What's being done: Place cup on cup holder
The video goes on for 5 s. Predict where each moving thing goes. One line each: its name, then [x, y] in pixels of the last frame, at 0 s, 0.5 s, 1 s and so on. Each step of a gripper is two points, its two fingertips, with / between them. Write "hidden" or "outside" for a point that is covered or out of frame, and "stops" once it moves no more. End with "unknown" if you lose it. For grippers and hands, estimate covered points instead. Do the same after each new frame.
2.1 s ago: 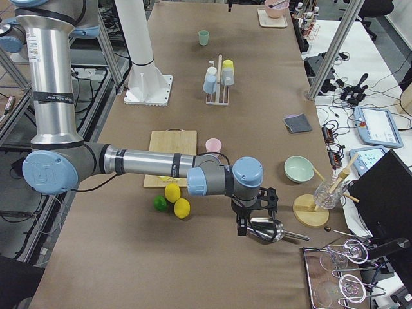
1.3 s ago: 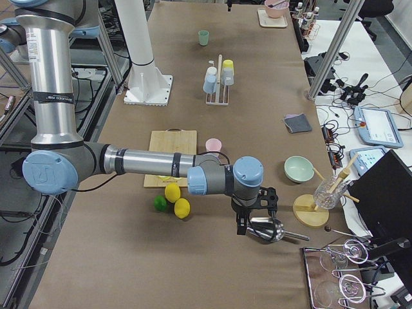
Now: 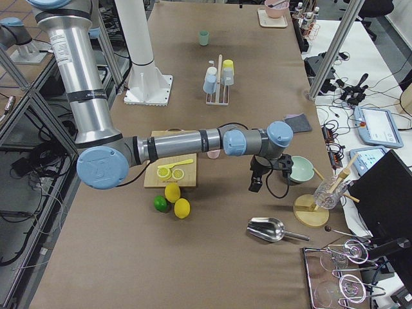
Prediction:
robot's left gripper: [241, 4]/[241, 9] [254, 4]/[255, 9] [264, 2]/[266, 8] [268, 4]/[270, 12] [262, 11]/[264, 20] [255, 17]/[257, 26] [249, 20]/[248, 28] [241, 25]/[241, 33] [236, 29]/[235, 37] [229, 34]/[228, 41] [225, 32]/[223, 39]
robot's right gripper: [252, 171]/[251, 190] [252, 157]/[251, 174] [247, 150]/[245, 166] [242, 151]/[242, 166] [236, 154]/[236, 169] [240, 144]/[241, 158] [237, 140]/[237, 154] [231, 140]/[230, 154] [227, 143]/[227, 157] [224, 144]/[224, 158] [220, 146]/[220, 160]

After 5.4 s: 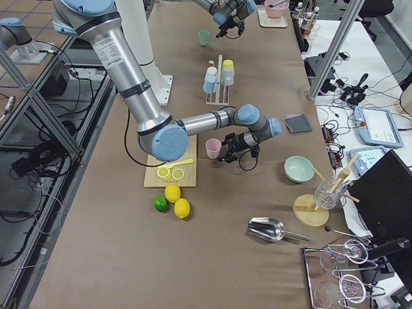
pink cup: [213, 148] [213, 148] [213, 148] [213, 148] [213, 148] [220, 152] [221, 157] hidden hidden hidden hidden
green cup: [203, 38] [203, 38] [203, 38] [203, 38] [203, 38] [203, 38] [203, 38] [204, 38] [205, 37] [207, 37] [222, 32]
robot's left gripper: [219, 30]/[217, 38] [216, 31]/[213, 38] [214, 33]/[211, 41] [213, 35]/[210, 43] [212, 36]/[208, 43] [210, 37]/[207, 44] [207, 37]/[204, 45] [205, 39]/[203, 45] [205, 40]/[203, 45] [209, 38]/[207, 44] [224, 34]/[222, 39]
robot's right gripper: [219, 147]/[219, 160] [218, 146]/[218, 160] [216, 145]/[216, 159] [214, 147]/[214, 157] [215, 147]/[214, 157] [223, 151]/[223, 162] [225, 152]/[226, 165] [225, 159]/[228, 172] [225, 157]/[229, 170] [227, 152]/[233, 165] [229, 144]/[235, 156]

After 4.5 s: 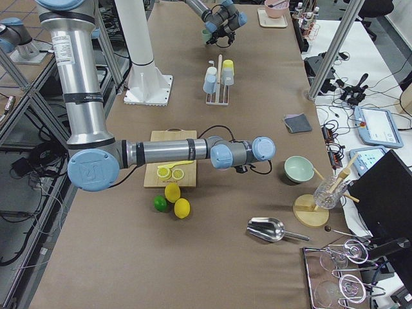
pink cup: hidden hidden hidden [224, 137] [224, 120] [230, 106] [236, 92] [242, 77] [239, 68] [238, 63] [237, 58]
green cup: [207, 37] [222, 32] [238, 27] [253, 22] [269, 15] [267, 11] [266, 8] [264, 5] [250, 21] [242, 29] [235, 34]
robot's left gripper: [209, 38]/[207, 44] [224, 34]/[223, 39] [244, 29]/[244, 34] [257, 25]/[258, 29] [273, 17]/[275, 21] [283, 14]/[285, 15] [279, 5]/[280, 4] [271, 2]/outside [256, 20]/[255, 17] [241, 31]/[239, 28] [234, 31]/[231, 28]
robot's right gripper: [228, 152]/[233, 165] [229, 144]/[235, 156] [226, 133]/[232, 145] [225, 126]/[232, 136] [224, 114]/[232, 121] [229, 98]/[238, 102] [238, 84]/[247, 86] [240, 73]/[249, 74] [237, 65]/[246, 64] [238, 59]/[247, 58] [239, 55]/[247, 53]

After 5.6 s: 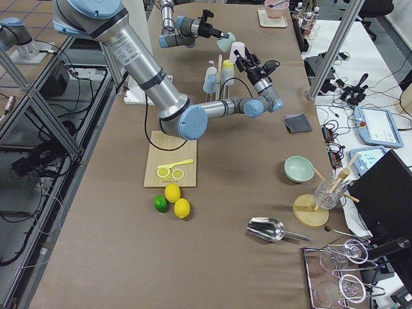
pink cup: [236, 52] [232, 56] [230, 59] [232, 58] [234, 60] [236, 62] [232, 63] [232, 64] stops
green cup: [226, 42] [221, 45] [218, 48] [216, 51] [216, 52] [216, 53] [216, 54] [216, 57] [216, 61] [215, 65] [215, 66]
robot's left gripper: [232, 40]/[229, 38] [229, 43]/[226, 41] [223, 46]/[220, 45] [221, 48]/[219, 47] [222, 50]/[219, 49] [222, 51]/[220, 50] [222, 51]/[220, 51] [223, 53]/[220, 53] [225, 51]/[223, 51] [225, 50]/[222, 50] [231, 41]/[228, 40]
robot's right gripper: [235, 51]/[243, 49] [228, 55]/[236, 53] [227, 57]/[236, 54] [229, 57]/[238, 53] [230, 58]/[239, 55] [232, 60]/[241, 57] [229, 61]/[238, 58] [227, 62]/[236, 60] stops

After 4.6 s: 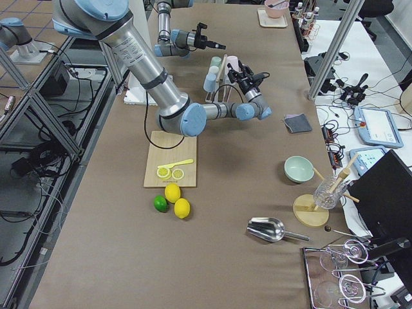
pink cup: [231, 66] [230, 66] [228, 67] [228, 74] [227, 82] stops
robot's left gripper: [226, 49]/[223, 49] [233, 38]/[230, 37] [241, 30]/[238, 29] [247, 24]/[244, 24] [250, 20]/[247, 22] [251, 22]/[248, 26] [252, 25]/[250, 31] [253, 26]/[251, 33] [252, 25]/[250, 32] [248, 23]/[246, 29] [242, 21]/[241, 28]
robot's right gripper: [228, 64]/[237, 62] [227, 64]/[236, 62] [225, 65]/[234, 62] [224, 65]/[233, 63] [224, 67]/[236, 63] [228, 69]/[241, 66] [227, 74]/[238, 75] [219, 81]/[229, 87] [215, 94]/[224, 105] [221, 111]/[226, 127] [221, 123]/[221, 141]

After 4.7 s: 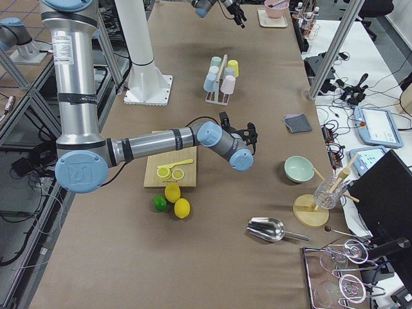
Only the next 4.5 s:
robot's left gripper: [246, 22]/[244, 29] [241, 20]/[240, 26] [239, 15]/[239, 21] [238, 10]/[237, 16] [236, 4]/[235, 11] [232, 2]/[231, 8] [228, 1]/[227, 7] [228, 3]/[227, 8] [233, 2]/[233, 7] [236, 0]/[235, 6]
robot's right gripper: [221, 115]/[225, 132] [221, 126]/[219, 144] [218, 137]/[212, 155] [218, 150]/[213, 168] [215, 167]/[214, 187] [216, 182]/[215, 202] [223, 190]/[220, 210] [228, 189]/[225, 210] stops

